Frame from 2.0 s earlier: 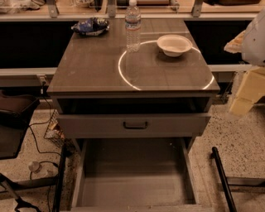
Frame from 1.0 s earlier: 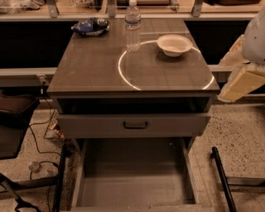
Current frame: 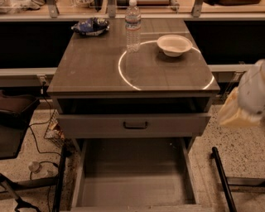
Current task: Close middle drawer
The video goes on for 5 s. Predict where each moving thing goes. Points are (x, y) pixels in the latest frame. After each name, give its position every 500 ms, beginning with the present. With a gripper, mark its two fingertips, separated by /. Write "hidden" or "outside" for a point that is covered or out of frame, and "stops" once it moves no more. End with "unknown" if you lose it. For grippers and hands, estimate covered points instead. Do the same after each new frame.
robot gripper: (219, 117)/(220, 122) (210, 156)/(212, 161) (206, 172)/(208, 177) (201, 178)/(202, 183) (186, 190)/(188, 195) (177, 204)/(179, 208) outside outside outside outside outside

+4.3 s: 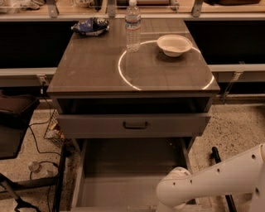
grey middle drawer: (136, 177) (136, 176) (136, 175) (136, 174) (136, 172) (135, 170) (135, 165) (135, 161) (134, 160) stops
robot gripper: outside outside outside outside outside (159, 207)/(162, 210) (159, 207)/(162, 210) (157, 196)/(161, 198) (155, 189)/(159, 191) (154, 187)/(158, 189) (152, 186)/(156, 188)

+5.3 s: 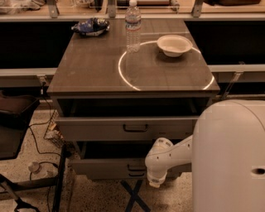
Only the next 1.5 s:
grey middle drawer: (134, 156) (133, 154) (133, 153) (133, 150)
robot gripper: (152, 184)/(156, 186) (151, 178)/(155, 180) (152, 172)/(156, 174) (154, 166)/(158, 168)

